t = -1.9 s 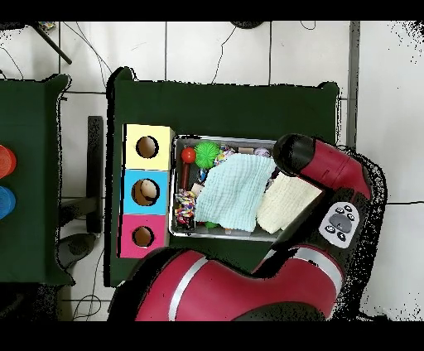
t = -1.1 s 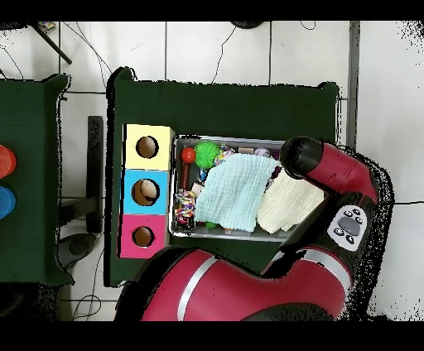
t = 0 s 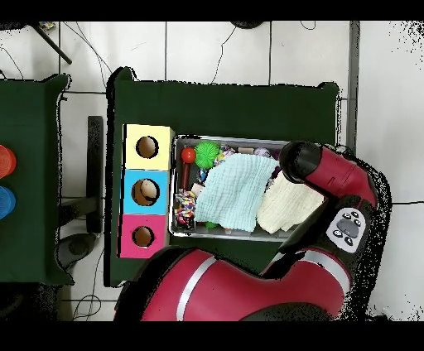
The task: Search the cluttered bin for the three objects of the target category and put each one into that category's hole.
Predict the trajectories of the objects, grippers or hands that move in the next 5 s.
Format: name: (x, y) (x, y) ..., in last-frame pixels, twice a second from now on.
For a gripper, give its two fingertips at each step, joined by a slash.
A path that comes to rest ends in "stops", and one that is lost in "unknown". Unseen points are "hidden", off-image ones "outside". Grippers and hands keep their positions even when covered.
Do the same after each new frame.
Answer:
gripper: (312, 160)/(322, 168) (308, 159)/(318, 167) (304, 159)/(315, 167) (304, 160)/(314, 168) (303, 160)/(313, 168) (300, 156)/(310, 164) (299, 154)/(309, 162) (299, 154)/(309, 162) (298, 155)/(308, 163) stops

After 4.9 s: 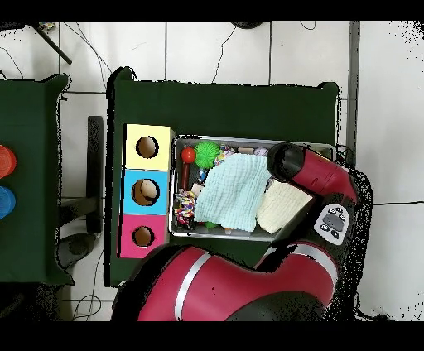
gripper: (298, 155)/(308, 163) (298, 157)/(308, 164) (298, 158)/(308, 166) (301, 163)/(311, 171) (305, 167)/(315, 174) (304, 168)/(314, 176) (307, 169)/(317, 177) (312, 171)/(321, 179) (317, 174)/(319, 175) stops

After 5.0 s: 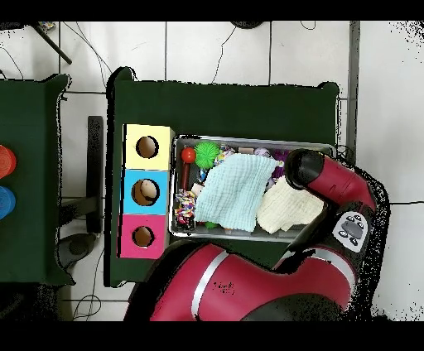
gripper: (317, 170)/(317, 170) (319, 167)/(319, 168) (313, 163)/(323, 172) (309, 164)/(319, 172) (304, 168)/(314, 177) (305, 169)/(314, 178) (304, 169)/(314, 178) (305, 169)/(314, 178) (304, 170)/(314, 179) (305, 173)/(314, 182) (306, 173)/(315, 182)

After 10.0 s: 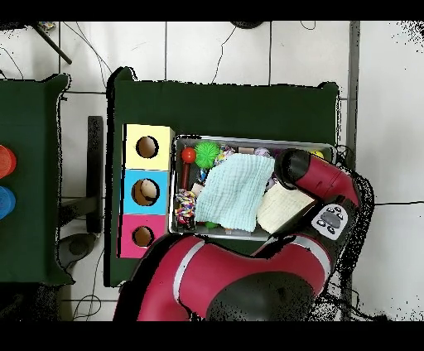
gripper: (307, 170)/(316, 178) (307, 171)/(315, 179) (313, 168)/(318, 172) (321, 162)/(321, 162) (322, 161)/(322, 161) (322, 162)/(322, 162) (325, 165)/(325, 165) (325, 166)/(325, 166) (313, 158)/(313, 158) (299, 152)/(299, 152) (290, 148)/(290, 148)

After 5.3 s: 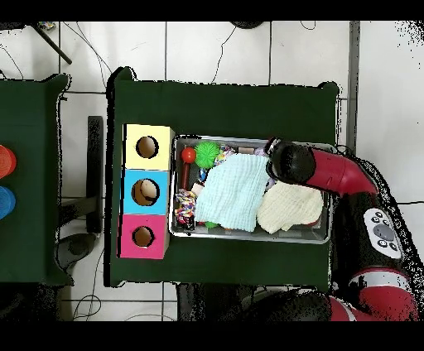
gripper: (281, 147)/(281, 148) (270, 139)/(281, 144) (271, 138)/(283, 143) (277, 139)/(288, 143) (275, 144)/(287, 147) (266, 145)/(278, 147) (273, 141)/(285, 143) (288, 143)/(301, 145) (286, 146)/(298, 148) (279, 155)/(291, 158) (280, 164)/(292, 166)

